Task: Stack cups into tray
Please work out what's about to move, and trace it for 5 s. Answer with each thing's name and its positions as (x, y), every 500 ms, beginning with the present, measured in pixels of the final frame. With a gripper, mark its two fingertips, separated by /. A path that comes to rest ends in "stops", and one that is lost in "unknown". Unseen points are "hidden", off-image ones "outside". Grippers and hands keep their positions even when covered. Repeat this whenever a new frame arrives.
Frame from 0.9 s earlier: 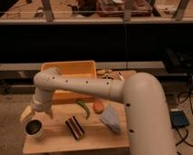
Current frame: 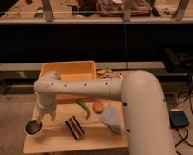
white cup with metal interior: (34, 129) (34, 129) (35, 129) (35, 129) (35, 129) (35, 129) (35, 130) (36, 126) (42, 112) (60, 96) (69, 78)
robot's right gripper: (52, 120)/(36, 124) (53, 119)/(37, 123) (53, 118)/(36, 122) (51, 120)/(34, 123) (50, 122)/(33, 127) (48, 126)/(33, 130) (41, 130)/(39, 131) (42, 128)/(40, 129) (49, 113)/(47, 113) (67, 100)/(66, 99) (75, 81)/(74, 80)

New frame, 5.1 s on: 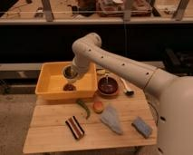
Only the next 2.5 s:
white cup with metal interior: (71, 74) (73, 65) (74, 74) (77, 81) stops
robot's right gripper: (76, 77)/(75, 77) (77, 69)/(76, 69) (79, 79)/(77, 78) (84, 87)/(74, 81) (87, 87)/(72, 79) (87, 83)/(71, 75)

